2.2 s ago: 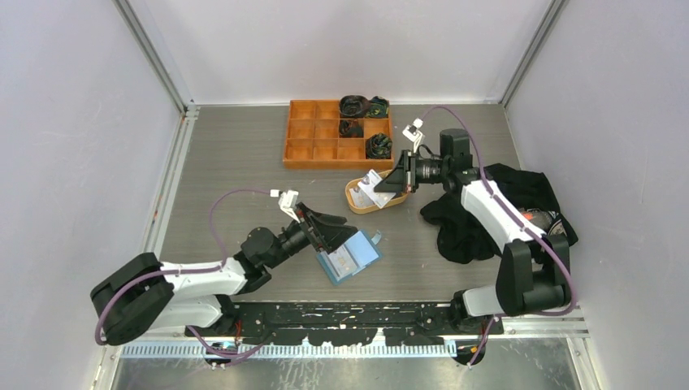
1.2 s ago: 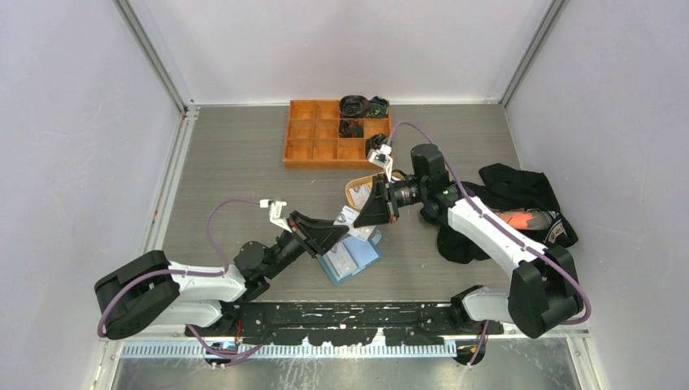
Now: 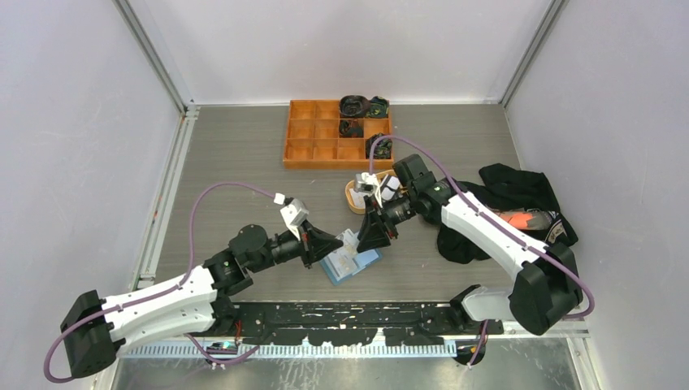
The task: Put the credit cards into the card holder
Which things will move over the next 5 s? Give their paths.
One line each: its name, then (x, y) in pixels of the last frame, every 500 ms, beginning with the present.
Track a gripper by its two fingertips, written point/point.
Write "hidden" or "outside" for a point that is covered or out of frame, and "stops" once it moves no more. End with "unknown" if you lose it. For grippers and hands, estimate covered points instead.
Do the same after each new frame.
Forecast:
robot's right gripper: (357, 249)/(355, 243) (354, 252)/(354, 252) (355, 247)/(355, 247) (355, 247)/(355, 247) (358, 250)/(357, 245) (384, 254)/(379, 226) (391, 260)/(379, 231) (394, 265)/(381, 237) (391, 267)/(379, 241) (383, 266)/(373, 242) (384, 264)/(376, 243)

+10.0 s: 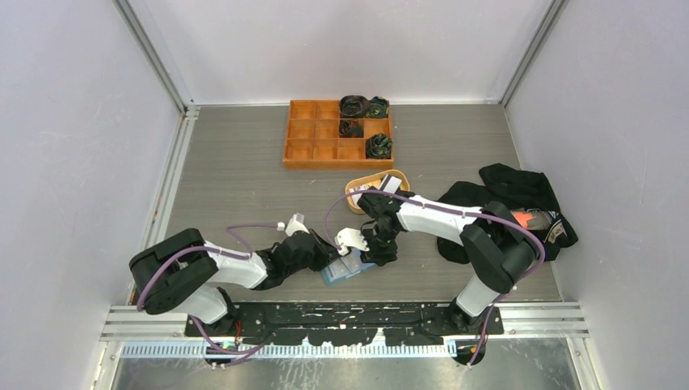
white printed credit card: (348, 262) (350, 261) (352, 259) hidden hidden hidden (356, 259) (358, 255) stops
robot's left gripper: (343, 253)/(343, 252) (345, 251)/(346, 250) (346, 251)/(348, 250) (346, 251)/(348, 249) (347, 251)/(349, 249) (348, 251)/(349, 249) (347, 250)/(349, 248) (335, 251)/(338, 250) (317, 251)/(330, 252) (319, 252)/(331, 252) (329, 255)/(338, 254)
robot's right gripper: (380, 265)/(375, 254) (380, 265)/(375, 254) (379, 266)/(373, 250) (352, 268)/(351, 266) (340, 263)/(340, 262) (345, 258)/(345, 257) (350, 256)/(350, 255) (362, 253)/(360, 246) (362, 235)/(365, 228) (361, 240)/(366, 237) (360, 243)/(366, 241)

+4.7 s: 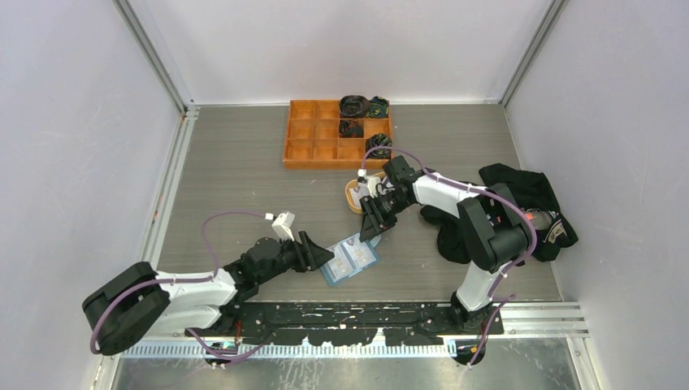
robot's left gripper: (323, 253)/(333, 253) (332, 255)/(340, 255) (337, 256)/(344, 255) (342, 256)/(348, 255) (342, 255)/(350, 253) (342, 254)/(352, 253) (343, 255)/(354, 254) (341, 255)/(353, 254) (341, 255)/(351, 254) (340, 255)/(348, 254) (335, 256)/(342, 256)
robot's right gripper: (361, 240)/(366, 238) (361, 244)/(367, 242) (360, 246)/(366, 245) (355, 246)/(360, 246) (350, 244)/(354, 245) (347, 243)/(350, 245) (344, 243)/(347, 244) (343, 245)/(345, 247) (344, 246)/(347, 248) (350, 244)/(354, 245) (358, 250)/(359, 247)

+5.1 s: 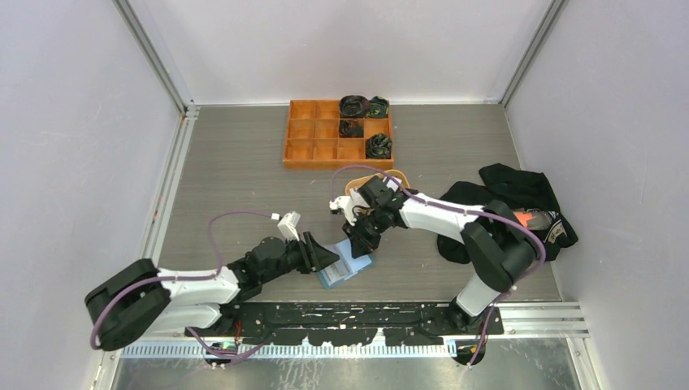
white credit card with black stripe: (389, 187) (389, 187) (389, 187) (389, 187) (389, 187) (389, 187) (388, 186) (385, 186) (385, 184) (384, 181) (372, 190)
robot's left gripper: (330, 256)/(338, 255) (307, 251)/(315, 252) (302, 256)/(321, 258) (300, 251)/(320, 253) (301, 252)/(320, 253) (302, 252)/(320, 252) (302, 253)/(321, 253) (303, 253)/(321, 253) (303, 255)/(322, 255) (309, 253)/(326, 254) (327, 249)/(340, 253)
robot's right gripper: (353, 256)/(354, 254) (339, 264)/(340, 262) (372, 194)/(391, 172) (383, 186)/(396, 186) (390, 182)/(403, 185) (390, 182)/(403, 187) (386, 182)/(396, 186) (386, 182)/(390, 184) (387, 179)/(387, 179) (387, 172)/(387, 172) (368, 175)/(368, 176)

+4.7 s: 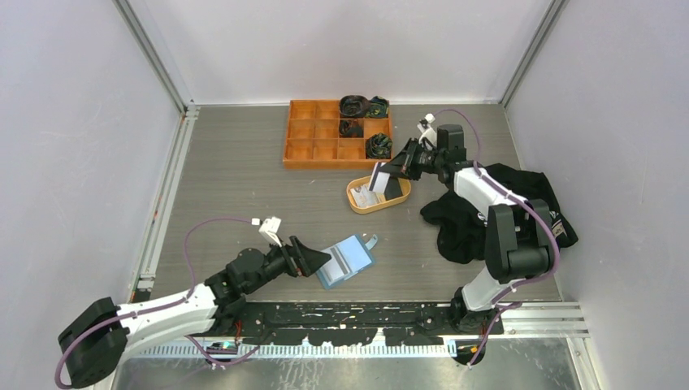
white credit card with black stripe: (379, 178) (368, 196) (358, 215) (356, 223) (356, 226) (357, 226) (356, 232) (351, 242) stops
robot's left gripper: (314, 252)/(330, 254) (336, 242)/(346, 247) (353, 232)/(357, 237) (361, 238)/(361, 238) (359, 242)/(359, 242) (344, 243)/(349, 248) (320, 247)/(326, 247) (314, 265)/(323, 264) stops
robot's right gripper: (380, 170)/(381, 170) (361, 184)/(361, 184) (353, 204)/(353, 204) (355, 221)/(355, 215) (354, 218)/(355, 214) (356, 215)/(356, 215) (355, 221)/(355, 221) (349, 232)/(349, 232) (346, 235)/(346, 235) (345, 236)/(345, 236) (349, 230)/(349, 230)

